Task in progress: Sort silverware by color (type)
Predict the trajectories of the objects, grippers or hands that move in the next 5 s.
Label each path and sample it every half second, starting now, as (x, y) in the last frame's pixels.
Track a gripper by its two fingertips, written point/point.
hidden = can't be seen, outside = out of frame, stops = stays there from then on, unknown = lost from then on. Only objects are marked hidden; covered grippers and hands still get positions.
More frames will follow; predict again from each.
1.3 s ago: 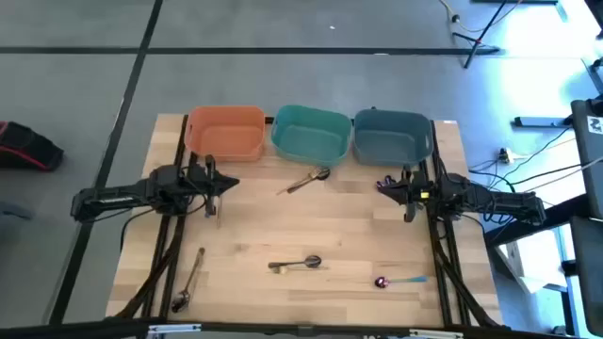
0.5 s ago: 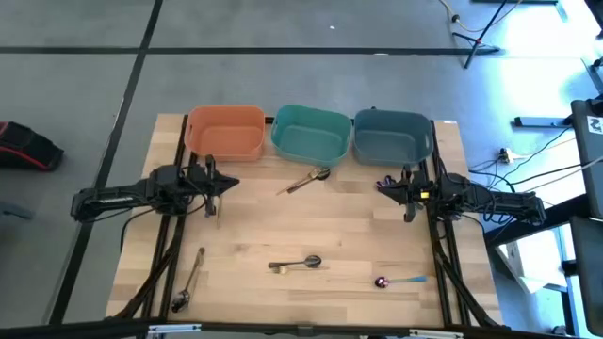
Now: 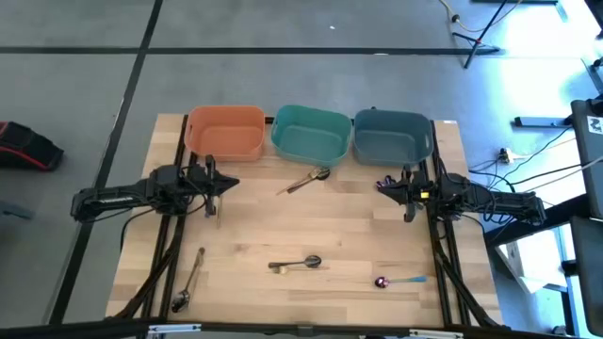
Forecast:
iridescent spoon: (398, 197) (398, 197) (398, 197) (398, 197) (398, 197) (398, 197) (398, 197) (397, 197) (393, 196) (387, 183) (383, 149)
robot's left gripper: (239, 182)/(239, 182) (239, 182)/(239, 182) (239, 182)/(239, 182) (239, 181)/(239, 181) (235, 170)/(235, 170) stops
robot's right gripper: (379, 190)/(379, 190) (379, 190)/(379, 190) (379, 190)/(379, 190) (379, 188)/(379, 188) (377, 176)/(377, 176) (384, 180)/(385, 179) (390, 198)/(396, 192) (391, 200)/(395, 196) (392, 198)/(392, 198) (381, 188)/(381, 187) (381, 145)/(381, 145)

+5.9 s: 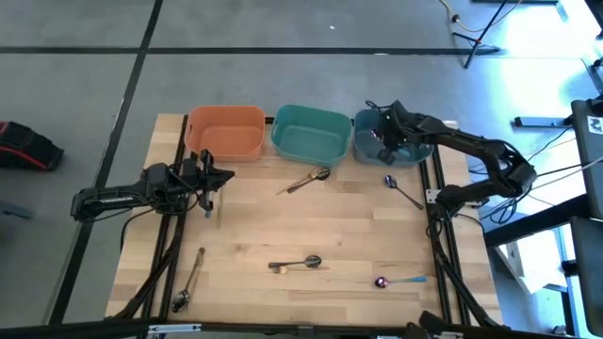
iridescent spoon: (399, 281) (399, 281) (399, 281) (399, 281) (399, 281) (399, 281) (399, 281) (399, 280) (392, 263) (386, 210) (387, 155)
robot's right gripper: (386, 143)/(386, 143) (383, 149)/(384, 149) (385, 145)/(389, 139) (377, 181)/(379, 174) (380, 228)/(381, 220) (390, 259)/(390, 250) (397, 283)/(397, 275) (395, 283)/(395, 280) (388, 272)/(388, 272) (373, 209)/(373, 209) (381, 146)/(381, 146)

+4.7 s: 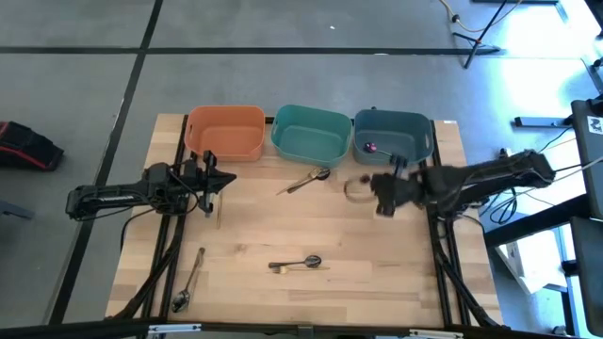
iridescent spoon: (385, 183) (388, 137) (389, 134) (387, 136) (383, 140) stops
iridescent spoon: (212, 196) (212, 196) (212, 196) (212, 196) (212, 196) (212, 196) (211, 195) (209, 195) (208, 192) (236, 182) (294, 188)
robot's left gripper: (236, 176)/(236, 176) (237, 177)/(237, 177) (237, 177)/(237, 177) (236, 172)/(236, 173) (231, 159)/(235, 166) (212, 176)/(220, 180) (207, 189)/(215, 193) (205, 194)/(212, 197) (207, 193)/(208, 193) (245, 181)/(245, 182) (296, 192)/(296, 192)
robot's right gripper: (375, 181)/(375, 181) (380, 135)/(380, 135) (381, 137)/(381, 137) (378, 136)/(381, 134) (356, 143)/(362, 134) (342, 202)/(343, 190) (342, 219)/(341, 206) (342, 219)/(341, 206) (343, 218)/(342, 206) (339, 209)/(340, 197) (321, 202)/(324, 185)

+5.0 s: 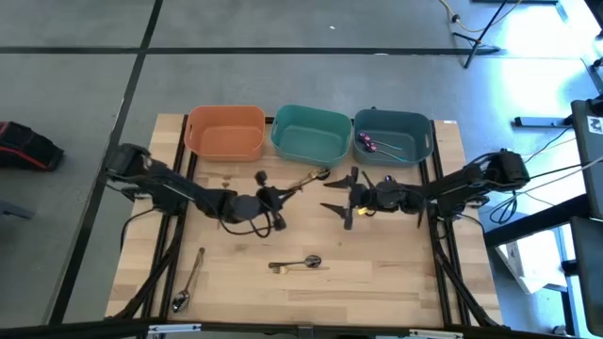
iridescent spoon: (294, 188) (302, 188) (311, 183) (343, 163) (374, 145) (383, 142) (381, 142) stops
robot's left gripper: (296, 192)/(296, 192) (305, 195)/(306, 195) (306, 191)/(307, 195) (305, 190)/(308, 198) stops
robot's right gripper: (321, 202)/(324, 185) (302, 195)/(305, 184) (307, 184)/(307, 184) (341, 159)/(341, 159) (382, 134)/(382, 134) (392, 127)/(392, 127) (395, 127)/(395, 127) (388, 127)/(395, 121) (382, 145)/(389, 137) (392, 186)/(399, 180) (399, 193)/(406, 187)

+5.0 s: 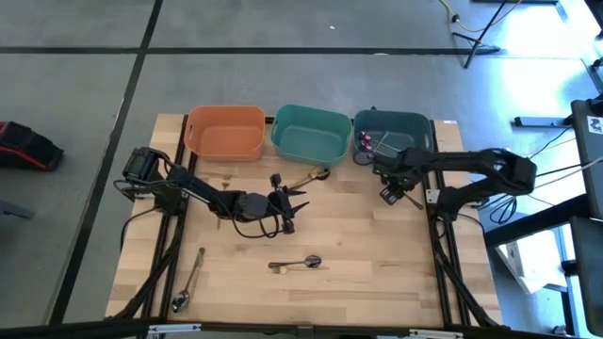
robot's right gripper: (399, 193)/(406, 187) (399, 194)/(405, 189) (398, 194)/(399, 193) (395, 191)/(400, 187) (395, 169)/(403, 163) (391, 149)/(399, 143) (389, 151)/(396, 146) (389, 151)/(396, 146) (394, 176)/(401, 170) (398, 194)/(405, 188) (398, 196)/(403, 192)

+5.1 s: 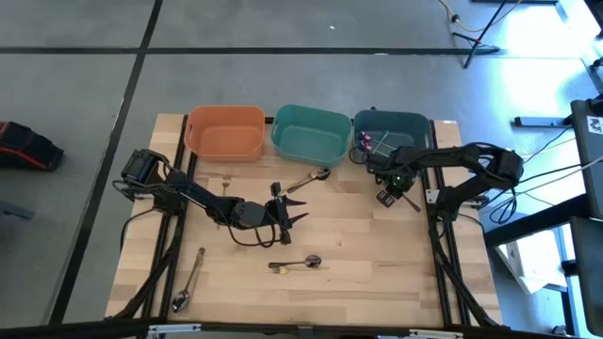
black spoon: (402, 193) (392, 196) (345, 199) (321, 201) (315, 200) (314, 198) (312, 195) (309, 160) (310, 136) (313, 138) (312, 141)
robot's left gripper: (307, 204)/(309, 213) (306, 205)/(308, 214) (306, 205)/(309, 217) (306, 200)/(310, 212) (311, 194)/(316, 206) (311, 186)/(316, 197) (314, 192)/(314, 192) (308, 152)/(309, 153) (305, 119)/(306, 120) (313, 128)/(314, 128) (310, 131)/(313, 134)
robot's right gripper: (398, 196)/(401, 193) (388, 196)/(388, 196) (343, 200)/(343, 200) (319, 203)/(319, 203) (315, 199)/(315, 199) (312, 199)/(312, 199) (311, 198)/(312, 196) (336, 190)/(338, 183) (337, 190)/(339, 183) (331, 195)/(333, 189) (331, 196)/(333, 189)

